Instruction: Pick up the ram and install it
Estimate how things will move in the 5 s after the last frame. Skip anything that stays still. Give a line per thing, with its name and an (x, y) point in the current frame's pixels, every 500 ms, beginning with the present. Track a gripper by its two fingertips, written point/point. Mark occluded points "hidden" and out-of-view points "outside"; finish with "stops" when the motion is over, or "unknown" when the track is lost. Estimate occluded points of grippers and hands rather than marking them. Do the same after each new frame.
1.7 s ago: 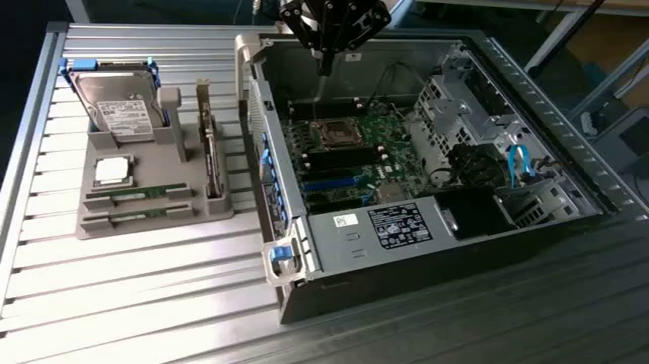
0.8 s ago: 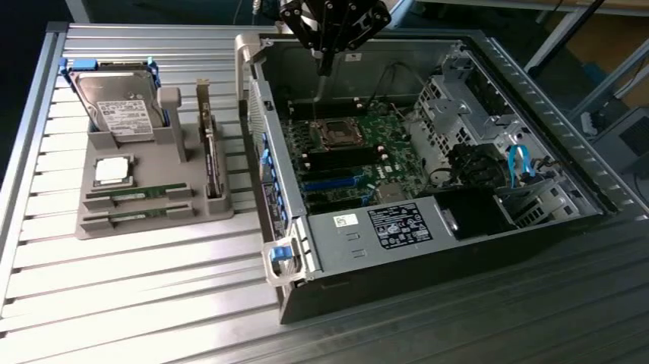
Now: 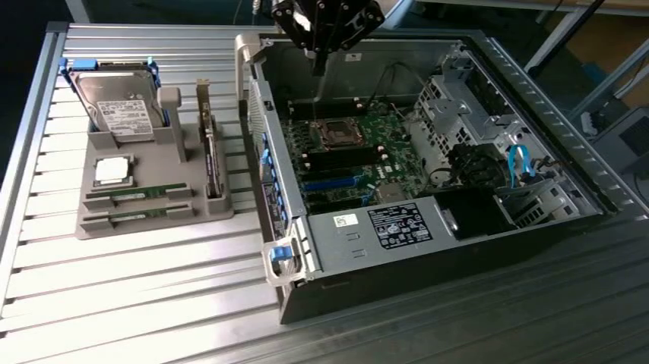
gripper: (298, 81)/(298, 81) (289, 82)/(289, 82) (281, 82)/(281, 82) (273, 83)/(273, 83) (264, 83)/(264, 83) (254, 84)/(254, 84) (244, 84)/(244, 84) (234, 85)/(233, 85) (218, 85)/(217, 85) (200, 86)/(200, 86) (185, 87)/(185, 87)

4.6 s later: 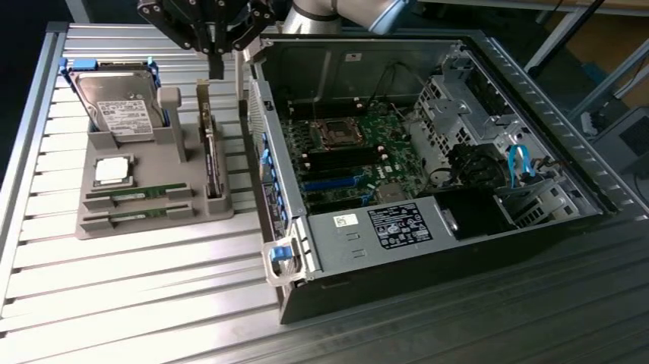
gripper: (195, 86)/(195, 86) (182, 87)/(182, 87) (169, 88)/(169, 88) (155, 88)/(155, 88) (139, 89)/(139, 89) (127, 90)/(127, 90) (117, 90)/(117, 90) (107, 91)/(107, 91) stops

